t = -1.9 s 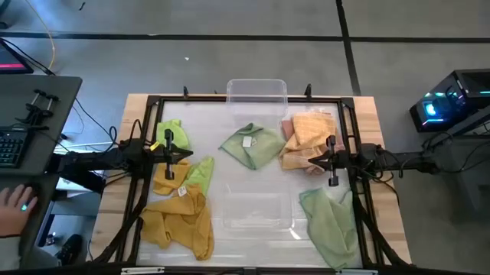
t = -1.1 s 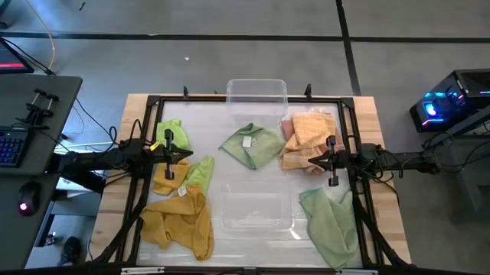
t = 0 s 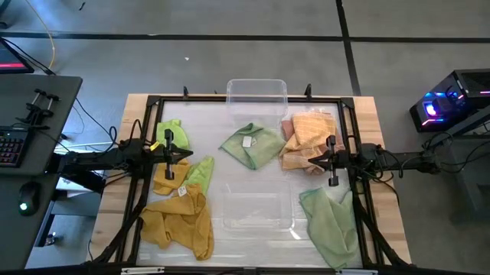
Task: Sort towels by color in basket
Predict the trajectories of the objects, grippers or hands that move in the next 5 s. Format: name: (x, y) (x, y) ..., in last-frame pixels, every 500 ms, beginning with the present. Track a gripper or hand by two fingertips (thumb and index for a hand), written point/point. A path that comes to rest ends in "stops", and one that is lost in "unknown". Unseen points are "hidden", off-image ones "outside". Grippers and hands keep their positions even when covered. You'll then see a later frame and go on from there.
large sage green towel: (331, 226) (331, 226) (331, 226) (331, 226) (331, 226) (330, 224) (329, 223) (324, 211) (310, 181) (289, 174) (269, 189)
robot's right gripper: (308, 160)/(308, 160) (308, 160)/(308, 160) (310, 158)/(310, 158) (311, 157)/(311, 157) (320, 192)/(320, 192) (331, 217)/(335, 212) (329, 215)/(336, 208) (319, 196)/(320, 195) (318, 175)/(319, 174) (317, 155)/(318, 155) (285, 193)/(285, 193)

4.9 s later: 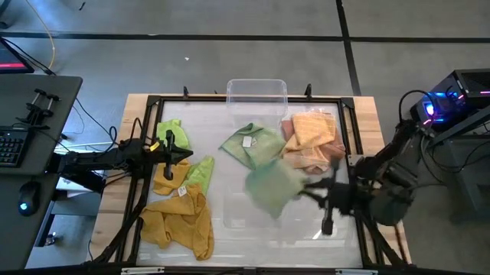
large sage green towel: (275, 186) (243, 201) (237, 218) (245, 213) (253, 208) stops
peach towel: (308, 141) (308, 141) (308, 141) (308, 141) (308, 141) (308, 141) (308, 141) (308, 141) (308, 141) (308, 141) (296, 130)
robot's right gripper: (293, 189)/(293, 189) (259, 196)/(259, 196) (247, 214)/(247, 214) (252, 206)/(252, 206) (265, 204)/(264, 200) (269, 206)/(267, 197) (304, 177)/(305, 169) (296, 149)/(301, 143) (300, 150)/(303, 140) (300, 142)/(300, 140) (296, 100)/(296, 100)

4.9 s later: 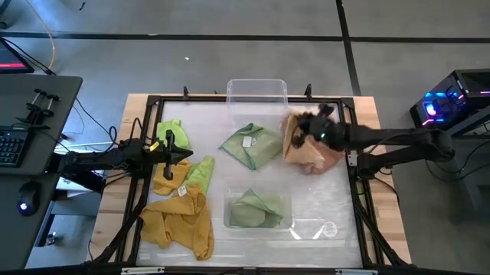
peach towel: (302, 137) (269, 100) (252, 78) (258, 82) (274, 86) (259, 97) (260, 102) (259, 106) stops
hand on the right: outside outside (306, 272)/(308, 265) (308, 273)/(305, 268) outside (304, 273)/(301, 268) (296, 272)/(289, 257) outside outside outside (290, 272)/(282, 257)
robot's right gripper: (296, 112)/(296, 112) (287, 54)/(287, 54) (265, 43)/(265, 43) (266, 62)/(266, 62) (279, 62)/(279, 62) (263, 74)/(263, 74) (257, 89)/(257, 85) (254, 90)/(255, 84) (245, 106)/(244, 101) (247, 109)/(248, 104) (255, 103)/(257, 98)

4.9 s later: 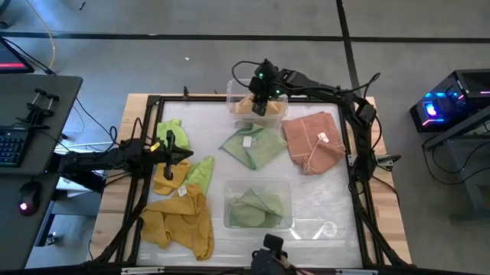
lime green towel: (171, 138) (171, 138) (171, 138) (171, 138) (171, 138) (171, 138) (171, 138) (171, 139) (170, 139) (193, 130) (238, 146)
robot's left gripper: (193, 153)/(193, 153) (193, 153)/(193, 153) (193, 153)/(193, 153) (190, 148)/(190, 148) (177, 137)/(177, 138) (188, 128)/(188, 128) (178, 141)/(182, 145) (174, 142)/(181, 147) (178, 142)/(180, 143) (195, 122)/(195, 122) (228, 139)/(228, 139)
robot's right gripper: (253, 101)/(255, 96) (245, 95)/(246, 89) (246, 121)/(246, 115) (278, 150)/(278, 142) (276, 165)/(276, 158) (275, 163)/(275, 156) (275, 164)/(275, 157) (275, 165)/(275, 158) (275, 166)/(274, 159) (274, 167)/(273, 160) (258, 168)/(258, 159)

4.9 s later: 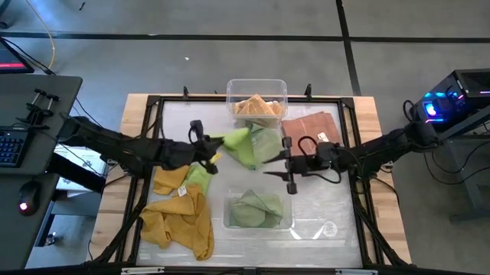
lime green towel: (237, 145) (240, 149) (238, 150) (243, 150) (253, 181) (260, 201) (260, 205) (261, 208) stops
robot's left gripper: (226, 137)/(226, 137) (236, 147)/(236, 147) (237, 149)/(237, 149) (210, 135)/(213, 138) (202, 142)/(205, 145) (202, 142)/(205, 146) (202, 142)/(205, 146) (202, 142)/(205, 146) (202, 142)/(205, 146) (203, 138)/(207, 142) (208, 163)/(210, 167)
robot's right gripper: (263, 172)/(262, 164) (242, 157)/(242, 143) (239, 150)/(239, 145) (246, 152)/(246, 151) (257, 202)/(256, 202) (263, 192)/(263, 192) (259, 198)/(259, 197) (267, 210)/(262, 200) (263, 215)/(259, 208) (258, 205)/(257, 202) (261, 194)/(260, 192)

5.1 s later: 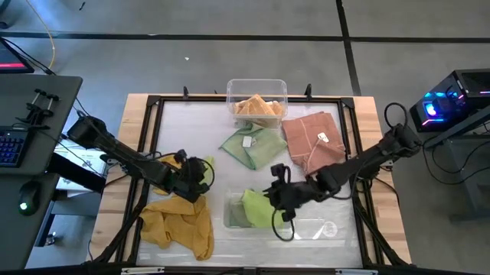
large sage green towel: (256, 209) (257, 209) (271, 209) (271, 209) (270, 209) (264, 211) (259, 213) stops
lime green towel: (262, 209) (263, 209) (278, 207) (278, 207) (277, 207) (271, 210) (266, 212) stops
lime green towel: (198, 177) (198, 176) (208, 172) (214, 165) (214, 164) (215, 160) (217, 157) (218, 154) (223, 156) (242, 180) (261, 205)
clear plastic bin: (258, 205) (260, 205) (274, 203) (275, 203) (273, 204) (267, 206) (261, 208) stops
robot's left gripper: (204, 163)/(207, 167) (203, 167)/(206, 171) (214, 166)/(214, 166) (222, 159)/(222, 160) (217, 158)/(217, 159) (217, 157)/(217, 157) (221, 150)/(221, 150) (223, 149)/(223, 149) (212, 134)/(214, 136) (202, 138)/(207, 143) (201, 140)/(206, 145)
robot's right gripper: (264, 194)/(263, 192) (282, 197)/(282, 194) (288, 186)/(288, 184) (299, 175)/(299, 172) (305, 194)/(306, 192) (302, 174)/(303, 172) (254, 167)/(255, 159) (221, 168)/(223, 156) (220, 173)/(220, 173) (256, 191)/(256, 191) (263, 205)/(263, 205)

